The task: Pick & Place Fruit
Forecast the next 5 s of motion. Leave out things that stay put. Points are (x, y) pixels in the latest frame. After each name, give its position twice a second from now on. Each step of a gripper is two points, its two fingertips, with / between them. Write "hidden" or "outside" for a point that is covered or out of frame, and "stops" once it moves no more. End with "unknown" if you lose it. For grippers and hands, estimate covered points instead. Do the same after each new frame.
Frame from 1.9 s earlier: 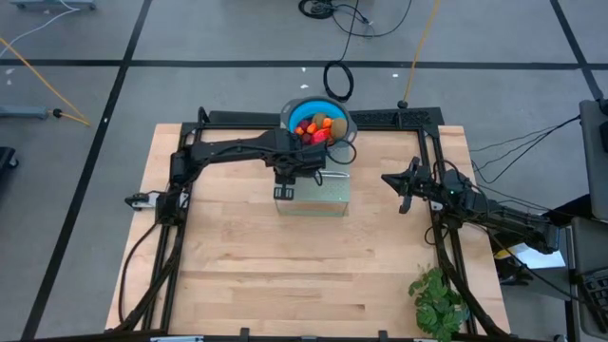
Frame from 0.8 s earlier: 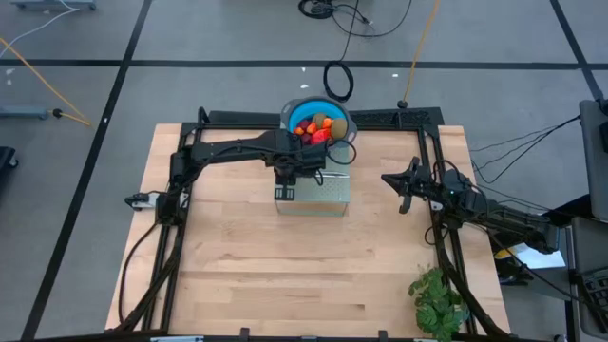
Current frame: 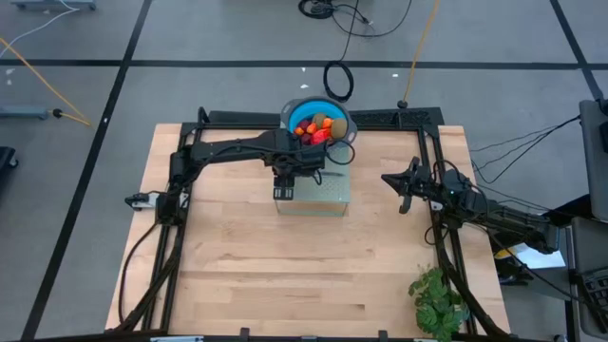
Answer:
robot's left gripper: (283, 171)/(282, 181) (285, 160)/(285, 176) (291, 147)/(294, 164) (291, 152)/(292, 155) (291, 153)/(291, 153) (270, 131)/(270, 131) (263, 132)/(263, 132) (288, 151)/(288, 151) (305, 168)/(305, 168) (298, 171)/(298, 172) (276, 172)/(276, 173)

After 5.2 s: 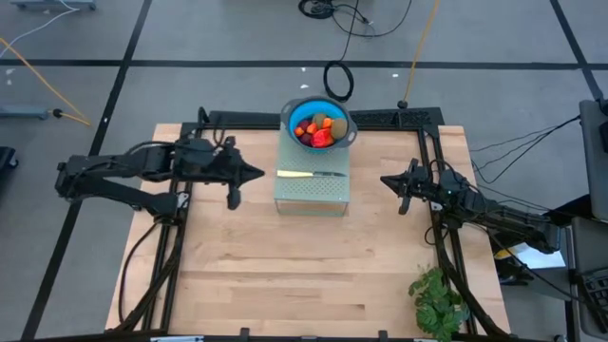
robot's left gripper: (266, 173)/(266, 173) (245, 179)/(245, 180) (234, 182)/(234, 182) (229, 184)/(229, 185) (231, 188)/(231, 189) (231, 187)/(231, 188) (232, 188)/(232, 189) stops
robot's right gripper: (380, 179)/(380, 179) (380, 179)/(380, 179) (380, 179)/(380, 179) (380, 179)/(380, 179) (379, 183)/(379, 183) (375, 189)/(375, 189) (373, 191)/(373, 191) (375, 188)/(375, 188) stops

